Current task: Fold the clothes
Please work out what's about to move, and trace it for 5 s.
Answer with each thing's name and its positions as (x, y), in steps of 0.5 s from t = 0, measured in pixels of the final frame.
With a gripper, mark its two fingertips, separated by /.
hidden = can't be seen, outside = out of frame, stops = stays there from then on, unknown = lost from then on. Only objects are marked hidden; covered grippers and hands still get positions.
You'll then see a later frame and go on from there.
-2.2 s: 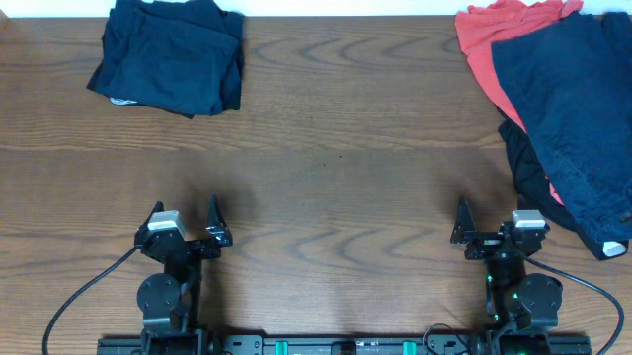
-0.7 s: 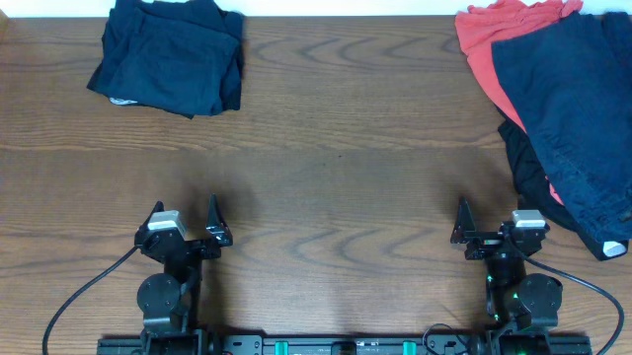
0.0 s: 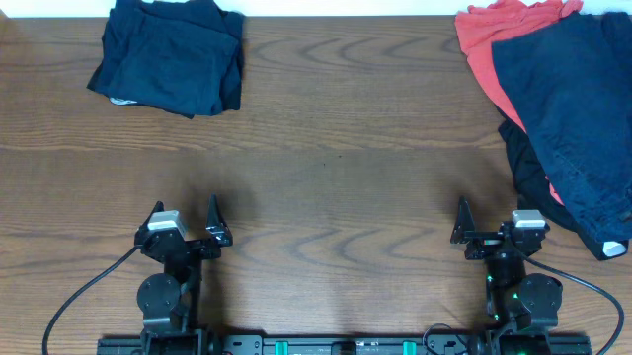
robot's left gripper: (162, 203)/(213, 197) (162, 203)/(213, 197) (164, 203)/(215, 198) (166, 188)/(217, 183) (189, 164)/(236, 162) (189, 143)/(236, 137) (226, 111)/(270, 111) (269, 107)/(311, 108) (275, 115)/(320, 117) (279, 129)/(322, 131) (279, 129)/(322, 131)
robot's right gripper: (463, 199)/(516, 197) (469, 193)/(524, 192) (480, 186)/(539, 185) (484, 160)/(546, 158) (459, 93)/(519, 79) (445, 66)/(499, 50) (433, 77)/(483, 57) (492, 68)/(545, 64) (557, 93)/(602, 105) (532, 126)/(569, 138) (525, 138)/(556, 145)

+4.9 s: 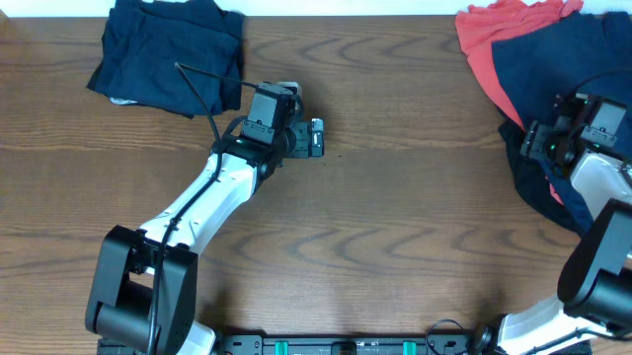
navy blue shorts: (581, 118) (582, 118) (586, 117) (543, 114) (467, 111) (380, 139) (361, 146) stops
robot's left gripper: (279, 129)/(322, 131) (279, 129)/(322, 131) (279, 129)/(322, 131) (255, 121)/(304, 122) (204, 134)/(255, 126) (191, 135)/(241, 125) (193, 140)/(243, 130) (195, 141)/(244, 131) stops
robot's right gripper: (528, 134)/(560, 142) (537, 136)/(549, 139) (543, 133)/(543, 133) (495, 47)/(495, 47) (355, 93)/(355, 93) (263, 149)/(272, 140) (331, 105)/(374, 86) (486, 84)/(533, 93) (501, 98)/(540, 107) (495, 105)/(534, 110) (519, 104)/(560, 111)

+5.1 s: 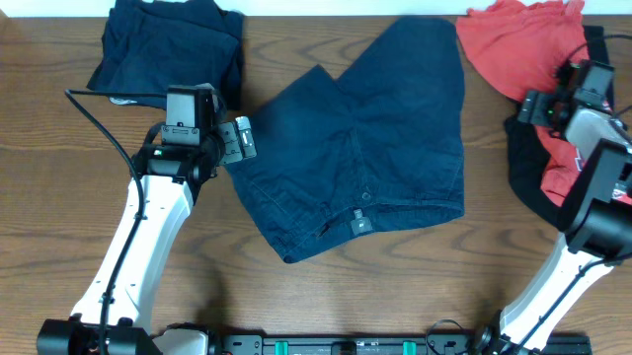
navy blue shorts: (361, 146) (361, 146) (361, 146) (361, 146) (361, 146) (361, 146) (361, 146) (361, 146) (361, 146) (356, 143) (350, 139)
red printed T-shirt: (550, 103) (561, 104) (572, 106) stops
black garment: (567, 154) (576, 157) (585, 161) stops
robot's right gripper: (529, 105)/(570, 114) (553, 113)/(595, 126) (550, 75)/(597, 85) (496, 60)/(542, 64) (463, 93)/(503, 99) (438, 141)/(469, 149) (444, 157)/(460, 161) (457, 154)/(457, 154) (456, 147)/(480, 153) (446, 185)/(467, 190) (438, 163)/(438, 163)

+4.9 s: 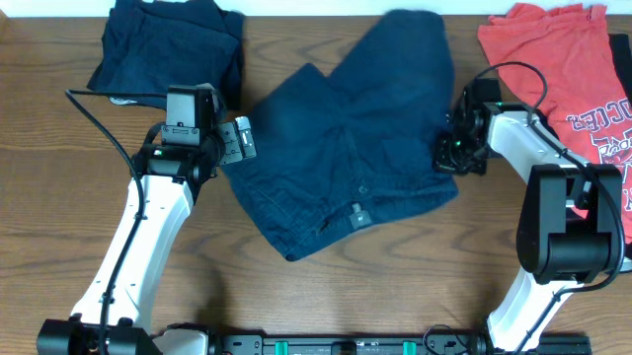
navy blue shorts: (353, 141) (350, 133) (387, 131) (438, 130) (438, 130) (438, 130) (430, 130) (405, 133) (378, 141) stops
robot's left gripper: (198, 143)/(246, 133) (198, 143)/(246, 133) (198, 143)/(246, 133) (201, 138)/(248, 129) (283, 125)/(320, 137) (316, 147)/(348, 163) (325, 156)/(337, 161) (296, 141)/(297, 141) (303, 152)/(304, 152) (343, 184)/(352, 190) (345, 169)/(373, 184)
robot's right gripper: (440, 171)/(440, 171) (438, 139)/(438, 139) (486, 101)/(486, 101) (525, 86)/(544, 90) (479, 73)/(514, 77) (467, 73)/(501, 76) (466, 74)/(501, 77) (458, 78)/(491, 80) (396, 114)/(417, 112) (458, 78)/(479, 83) (474, 72)/(496, 79)

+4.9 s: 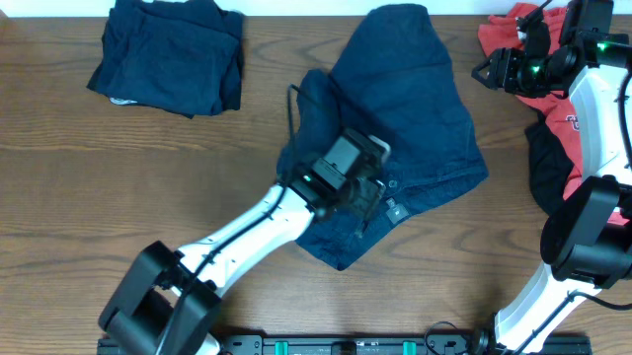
navy blue shorts: (383, 141) (383, 141) (383, 141) (383, 141) (383, 141) (383, 141) (378, 142) (370, 143) (355, 152) (358, 156) (374, 155)
robot's left gripper: (356, 178)/(380, 194) (254, 138)/(301, 144) (250, 183)/(289, 185) (268, 192)/(294, 198) (279, 195)/(300, 202) (286, 199)/(293, 201) (283, 185)/(290, 187) (238, 166)/(239, 166) (180, 154)/(182, 153) (154, 160)/(193, 148) (151, 157)/(194, 144)
robot's right gripper: (474, 73)/(496, 79) (473, 73)/(496, 80) (460, 74)/(484, 79) (460, 74)/(486, 80) (461, 74)/(486, 80) (460, 74)/(486, 80) (454, 74)/(481, 79) (443, 84)/(470, 89) (417, 106)/(444, 108) (399, 151)/(423, 153) (419, 150)/(446, 156)

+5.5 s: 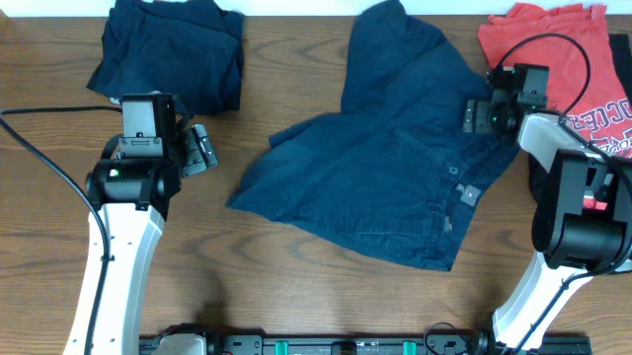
robot's left gripper: (148, 158)/(198, 142) (206, 166)/(252, 164) (254, 204)/(262, 204) (264, 242)/(265, 242) (296, 276)/(300, 276) (287, 269)/(311, 271) (266, 161)/(305, 164) (246, 178)/(276, 174) (257, 186)/(284, 186) (273, 190)/(290, 193) (282, 189)/(283, 189)
robot's right gripper: (466, 114)/(503, 115) (447, 48)/(489, 41) (421, 58)/(459, 48) (420, 63)/(459, 54) (419, 64)/(458, 55) (419, 66)/(458, 57) (419, 66)/(458, 57) (418, 66)/(457, 58) (418, 67)/(456, 58) (411, 70)/(450, 60) (411, 70)/(449, 61)

